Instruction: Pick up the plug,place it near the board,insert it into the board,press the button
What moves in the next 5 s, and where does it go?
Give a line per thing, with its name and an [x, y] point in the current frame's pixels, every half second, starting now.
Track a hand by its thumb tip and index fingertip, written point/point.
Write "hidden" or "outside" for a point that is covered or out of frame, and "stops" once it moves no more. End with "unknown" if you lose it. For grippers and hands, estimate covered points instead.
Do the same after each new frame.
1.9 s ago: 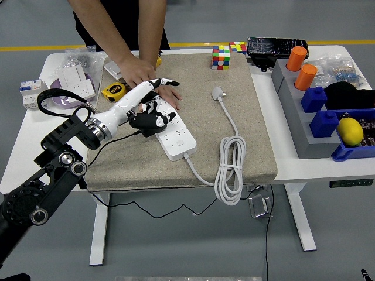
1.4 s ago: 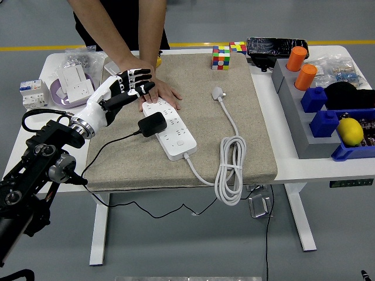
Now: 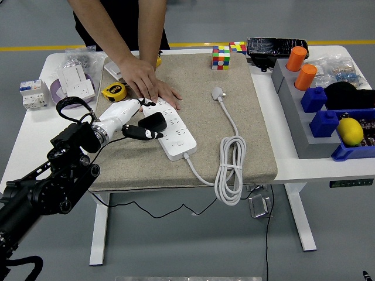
left robot hand: [162, 136]/[155, 104] [161, 136]/[153, 108] [161, 135]/[152, 110] [160, 136]/[152, 113] [160, 134]/[150, 115] [158, 130]/[150, 115] [159, 129]/[150, 114] [158, 130]/[150, 115] [158, 131]/[149, 115] [157, 131]/[148, 116] [156, 127]/[147, 111]

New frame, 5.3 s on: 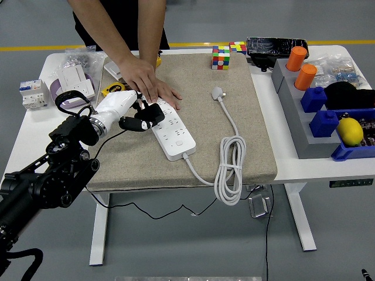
black power adapter plug: [149, 116] [124, 98] [119, 115] [119, 132] [120, 140] [120, 140] [121, 141] stops
left robot hand: [155, 123]/[146, 106] [128, 108]/[118, 88] [124, 123]/[114, 106] [124, 139]/[114, 123] [126, 146]/[116, 131] [126, 147]/[117, 131] [126, 147]/[119, 124] [117, 112]/[101, 90] [36, 48]/[43, 47] [1, 85]/[26, 54] [18, 63]/[42, 70]
right robot hand: [363, 270]/[374, 280] [364, 273]/[374, 280] [365, 274]/[374, 280] [365, 274]/[374, 280] [364, 273]/[374, 280] [364, 273]/[374, 280] [363, 272]/[374, 280] [363, 273]/[374, 280] [363, 277]/[374, 280] stops
human hand on the left: [155, 87]/[155, 102] [155, 87]/[155, 102] [155, 87]/[155, 102] [156, 87]/[155, 102] [156, 86]/[156, 102] [156, 86]/[156, 101] [156, 86]/[156, 101] [156, 86]/[156, 101] [156, 86]/[156, 101] [128, 136]/[127, 153] [129, 132]/[132, 149]

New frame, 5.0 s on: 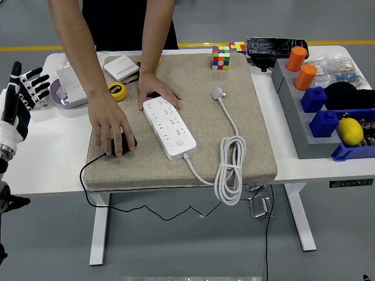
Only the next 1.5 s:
left robot hand: [18, 63]/[42, 70] [17, 67]/[29, 71] [15, 69]/[27, 76] [11, 70]/[25, 73]
human hand on the left: [129, 132]/[132, 149] [117, 44]/[114, 49] [77, 10]/[74, 13] [73, 35]/[70, 39]
human hand on the right: [141, 109]/[178, 109] [141, 109]/[179, 111] [141, 98]/[175, 102] [146, 59]/[161, 71]

